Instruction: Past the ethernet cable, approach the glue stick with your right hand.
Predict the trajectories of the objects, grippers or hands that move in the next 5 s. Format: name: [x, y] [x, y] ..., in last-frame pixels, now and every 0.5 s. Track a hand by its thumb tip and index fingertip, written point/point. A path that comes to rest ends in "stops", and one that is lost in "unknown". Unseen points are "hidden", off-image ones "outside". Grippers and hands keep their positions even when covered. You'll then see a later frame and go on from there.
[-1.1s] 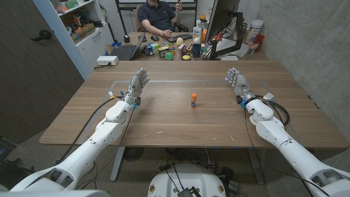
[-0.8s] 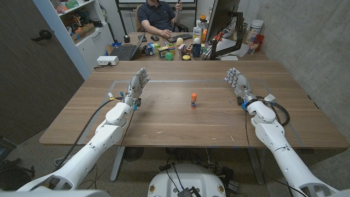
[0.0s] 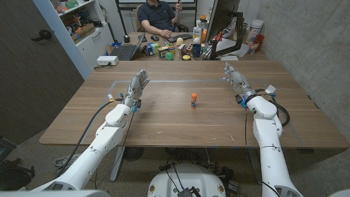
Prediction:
right robot hand: [223, 78]/[226, 62] [216, 74]/[215, 59] [200, 67]/[207, 60] [189, 74]/[199, 63] [184, 87]/[193, 70] [184, 98]/[189, 79] [183, 104]/[186, 83] [181, 106]/[182, 85] stops

